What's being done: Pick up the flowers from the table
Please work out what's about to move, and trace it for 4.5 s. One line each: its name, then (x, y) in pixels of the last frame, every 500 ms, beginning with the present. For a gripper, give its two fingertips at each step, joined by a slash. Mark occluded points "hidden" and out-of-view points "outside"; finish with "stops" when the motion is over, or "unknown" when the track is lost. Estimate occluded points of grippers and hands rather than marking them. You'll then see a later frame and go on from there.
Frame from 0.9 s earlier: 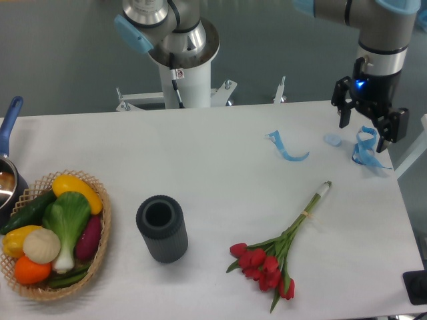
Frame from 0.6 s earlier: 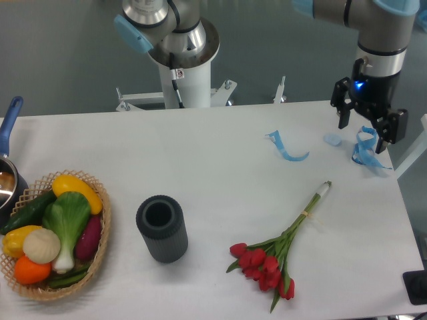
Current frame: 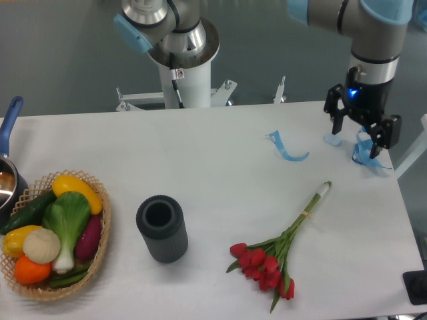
red tulip bouquet: (277, 249) (277, 249) (277, 249) (277, 249) (277, 249) (277, 250) (276, 250) (268, 243) (258, 232) (248, 223)
gripper: (373, 154)/(338, 132) (350, 176)/(314, 156) (334, 208)/(301, 188) (315, 222)/(285, 200) (306, 227)/(277, 205) (302, 234)/(281, 218) (295, 230)/(288, 225) (299, 227)/(295, 225) (290, 228)/(286, 226) (268, 198)/(263, 196)

